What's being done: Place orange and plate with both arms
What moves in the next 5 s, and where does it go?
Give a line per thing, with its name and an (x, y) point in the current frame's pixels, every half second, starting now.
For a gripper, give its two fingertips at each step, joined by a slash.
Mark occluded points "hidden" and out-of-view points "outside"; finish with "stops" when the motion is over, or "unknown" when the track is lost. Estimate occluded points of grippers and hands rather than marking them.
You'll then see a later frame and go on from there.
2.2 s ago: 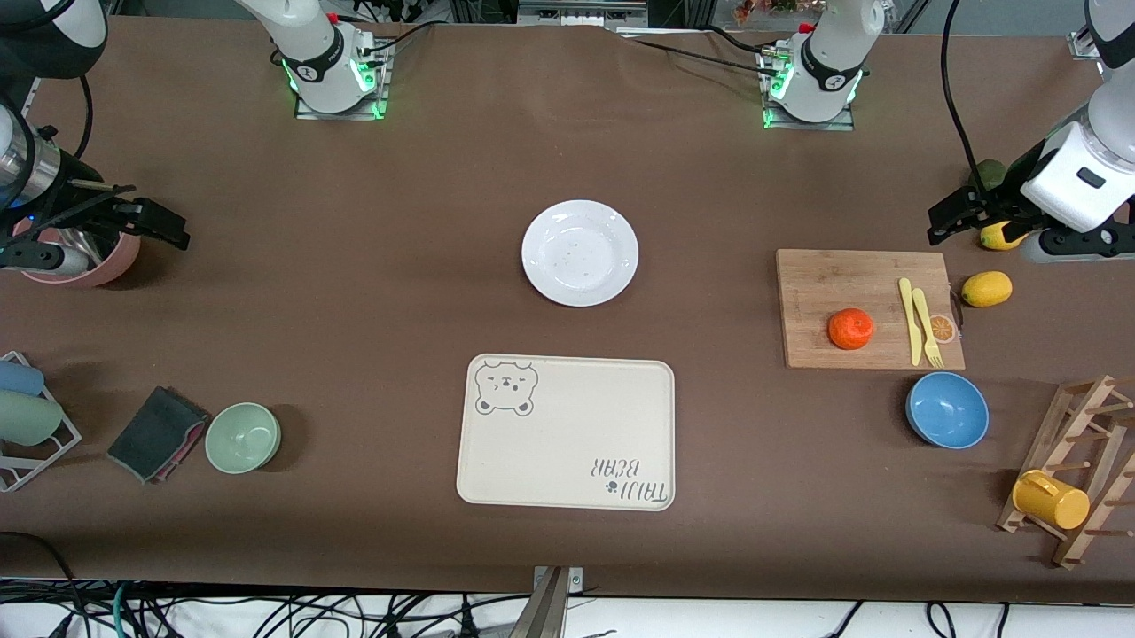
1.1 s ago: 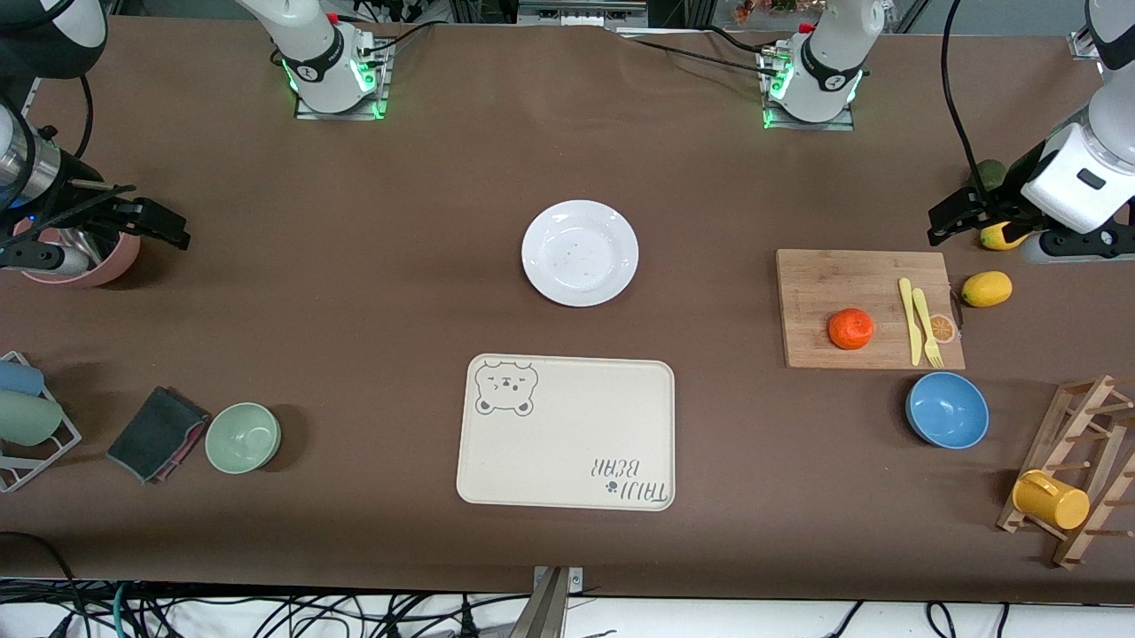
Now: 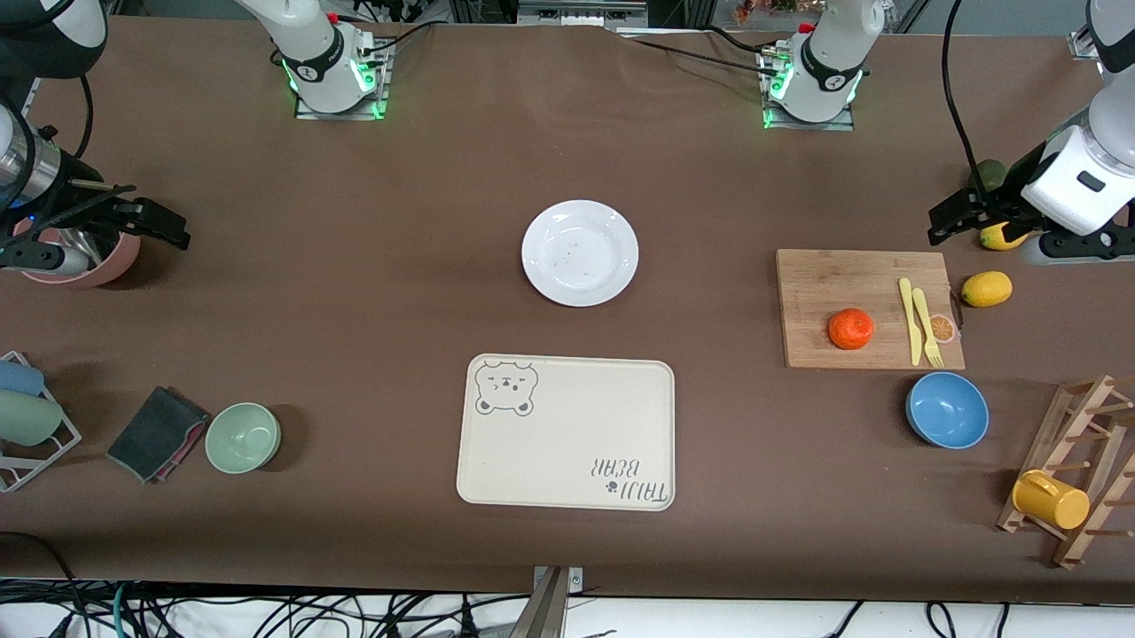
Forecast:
robot's left gripper: (933, 237)/(1001, 235) (930, 232)/(998, 229) (928, 231)/(996, 229) (928, 231)/(995, 229) (926, 231)/(993, 228) (925, 231)/(992, 229) (924, 232)/(991, 230) (919, 237)/(985, 235) (895, 277)/(955, 274) (859, 328)/(910, 323) (833, 337)/(878, 329)

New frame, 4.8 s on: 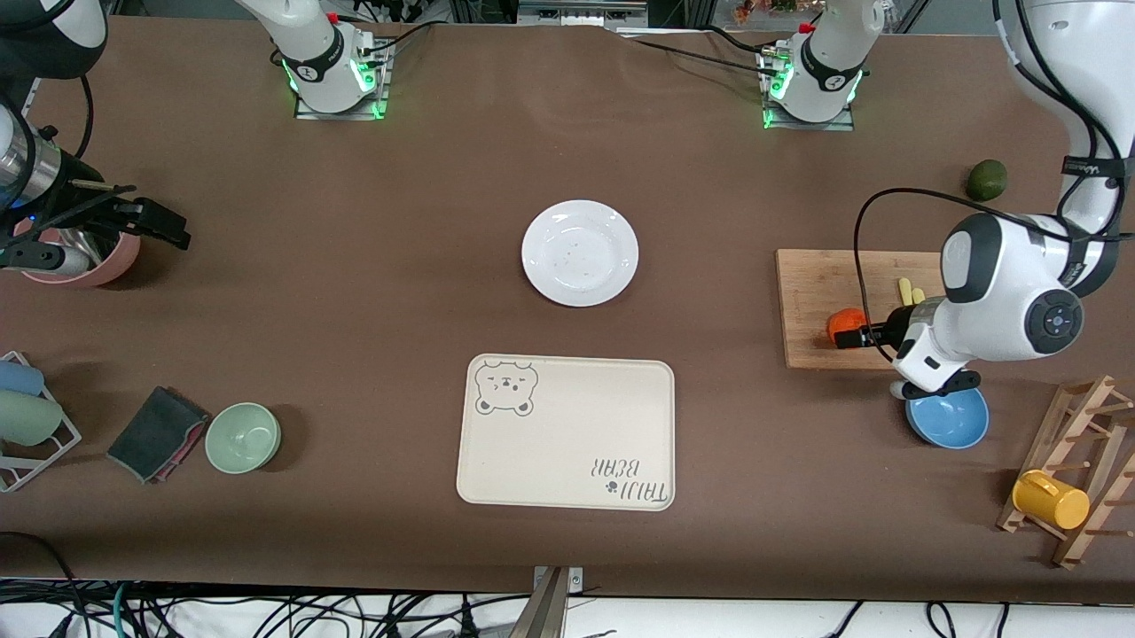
orange: (851, 328) (851, 328) (851, 328) (848, 328) (848, 324) (814, 317) (692, 289) hidden hidden (587, 264) (587, 264)
robot's left gripper: (838, 337)/(884, 329) (832, 334)/(875, 325) (834, 336)/(876, 327) (826, 335)/(866, 327) (830, 328)/(864, 322) (796, 322)/(834, 319) (672, 289)/(709, 285) (606, 254)/(642, 249) (579, 259)/(614, 253) (570, 259)/(614, 252) (587, 275)/(631, 264)
robot's right gripper: (119, 236)/(184, 243) (119, 236)/(184, 243) (119, 236)/(184, 243) (119, 236)/(184, 243) (119, 236)/(184, 243) (119, 236)/(184, 243) (119, 236)/(184, 243) (120, 236)/(184, 243) (120, 236)/(185, 243) (139, 240)/(200, 246) (222, 239)/(274, 241)

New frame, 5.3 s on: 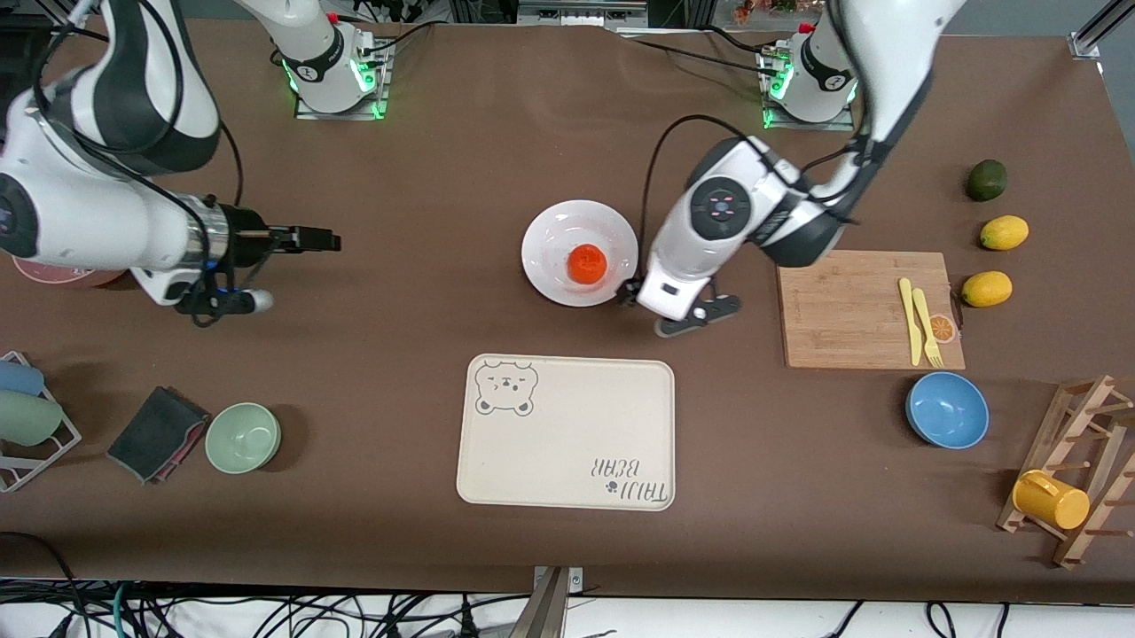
orange: (587, 264) (587, 264) (587, 264) (587, 264) (587, 264) (590, 264) (594, 264) (596, 271) (596, 291) (598, 316) (598, 362)
white plate: (580, 253) (580, 253) (580, 253) (580, 253) (580, 253) (583, 253) (586, 253) (587, 261) (588, 280) (591, 303) (591, 347)
robot's left gripper: (638, 300)/(685, 285) (760, 318)/(816, 304) (892, 283)/(958, 266) (959, 251)/(1029, 229) (981, 243)/(1050, 222) (999, 226)/(1070, 206) (979, 231)/(1048, 213) (978, 225)/(1047, 209) (976, 220)/(1045, 203) (964, 219)/(1031, 204) (964, 220)/(1031, 205)
robot's right gripper: (293, 246)/(340, 244) (376, 254)/(410, 247) (460, 243)/(488, 235) (505, 238)/(529, 230) (524, 246)/(548, 239) (536, 250)/(546, 246) (542, 252)/(543, 251) (544, 259)/(545, 258) (539, 279)/(540, 278) (544, 295)/(546, 295) (548, 330)/(549, 330)

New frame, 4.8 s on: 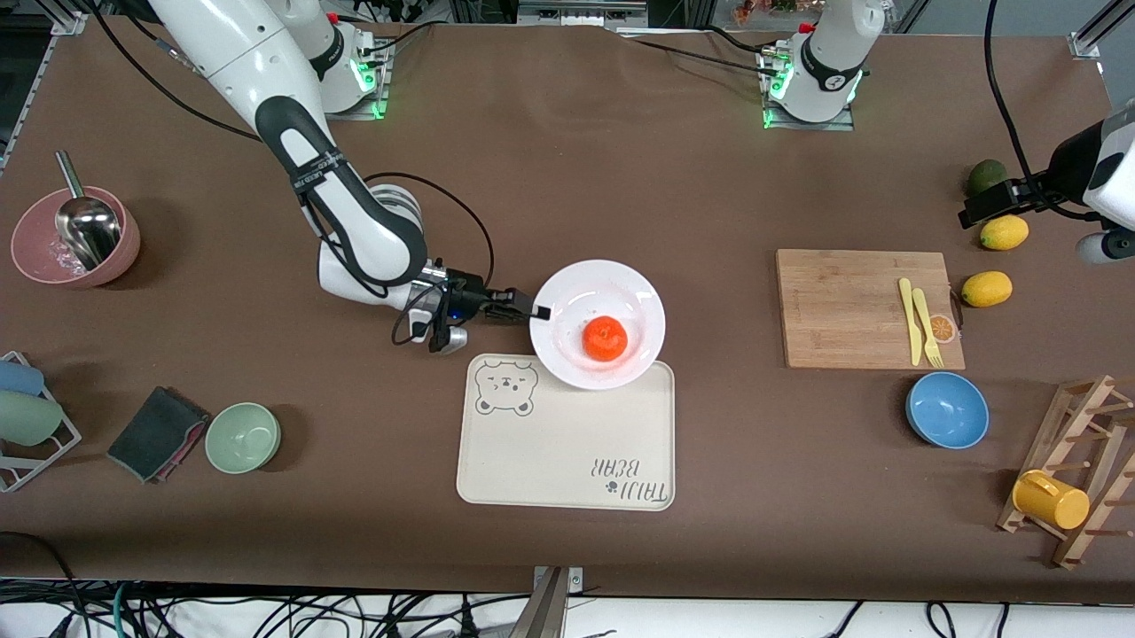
orange: (605, 339) (581, 415) (551, 474) (554, 478) stops
white plate: (598, 324) (576, 399) (548, 457) (550, 461) stops
robot's right gripper: (549, 314)/(550, 313) (530, 379)/(531, 379) (505, 435)/(506, 435) (508, 438)/(509, 438) (512, 434)/(518, 436) (491, 441)/(514, 438) (441, 421)/(474, 404) (318, 372)/(362, 352) (235, 289)/(292, 272) (176, 245)/(239, 236) (102, 213)/(171, 213)

